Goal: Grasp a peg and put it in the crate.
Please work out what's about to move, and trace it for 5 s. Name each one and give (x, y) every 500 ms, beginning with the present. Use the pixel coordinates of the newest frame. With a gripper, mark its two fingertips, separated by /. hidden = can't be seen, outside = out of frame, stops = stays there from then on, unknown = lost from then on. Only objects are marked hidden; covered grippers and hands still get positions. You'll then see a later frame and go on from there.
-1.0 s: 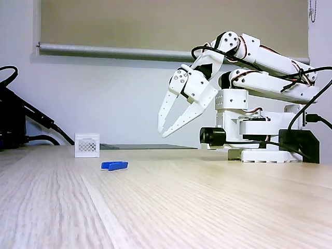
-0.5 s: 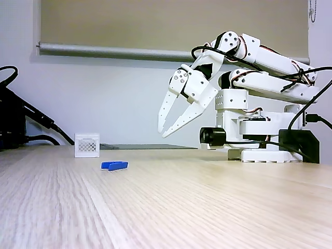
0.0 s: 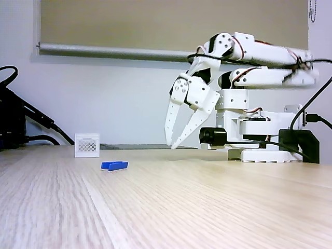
blue clothes peg: (115, 165) (115, 165) (115, 165) (115, 165) (114, 165) (113, 165) (99, 157) (72, 116) (77, 105) (82, 121) (82, 129)
gripper: (171, 145)/(170, 145) (140, 136)/(140, 136) (119, 134)/(120, 134) (110, 143)/(129, 146) (107, 158)/(125, 161) (105, 164)/(123, 168) (113, 164)/(117, 165) (76, 121)/(77, 121) (84, 111)/(83, 111) (87, 127)/(85, 127) (87, 129)/(84, 128)

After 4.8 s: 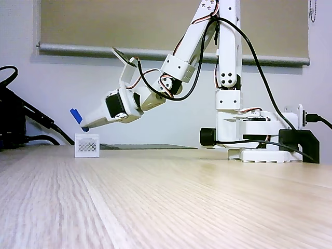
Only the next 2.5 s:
blue clothes peg: (79, 120) (86, 142) stops
gripper: (86, 126)/(84, 126) (88, 129)/(81, 128) (79, 112)/(79, 112) (112, 88)/(112, 88) (158, 129)/(158, 129) (160, 134)/(160, 134)

